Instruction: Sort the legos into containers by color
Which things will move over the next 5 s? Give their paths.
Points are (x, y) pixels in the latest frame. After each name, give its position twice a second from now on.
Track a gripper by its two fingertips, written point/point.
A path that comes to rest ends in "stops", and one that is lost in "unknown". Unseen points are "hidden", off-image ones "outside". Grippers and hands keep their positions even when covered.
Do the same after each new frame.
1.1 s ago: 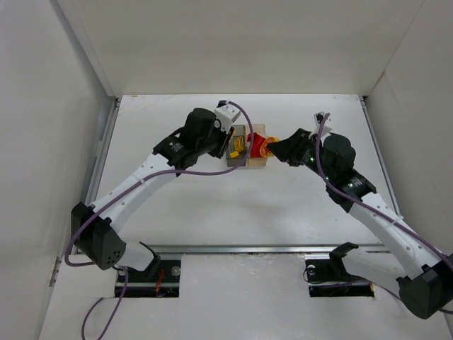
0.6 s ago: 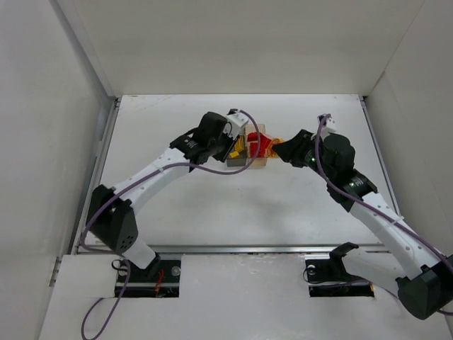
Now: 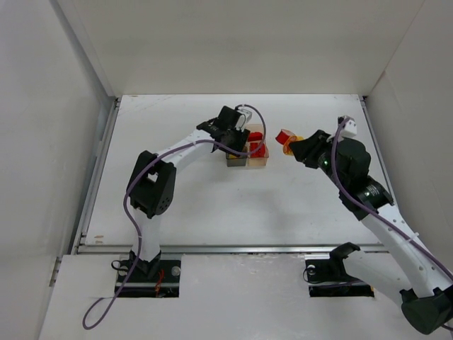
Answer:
red lego brick: (285, 137) (283, 141) (268, 148) (256, 154) (256, 153) (258, 152) hidden hidden hidden hidden hidden
rounded yellow-orange lego: (292, 145) (291, 148) (278, 153) (266, 156) (265, 154) (265, 147) (259, 130) (236, 144) (233, 141) (232, 140) hidden
robot's left gripper: (229, 148)/(240, 153) (228, 138)/(241, 145) (239, 134)/(242, 163) (259, 141)/(256, 167) (256, 150)/(255, 159) (245, 146)/(245, 155) (222, 148)/(227, 155) (202, 152)/(209, 157) (207, 148)/(214, 153) (252, 121)/(258, 125) (254, 129)/(262, 133)
robot's right gripper: (291, 143)/(298, 145) (292, 145)/(300, 147) (274, 153)/(281, 153) (260, 156)/(267, 155) (259, 155)/(266, 154) (277, 149)/(284, 148) (257, 131)/(264, 131) (234, 136)/(241, 138) (228, 132)/(246, 136) (285, 103)/(305, 110) (293, 123)/(313, 129)

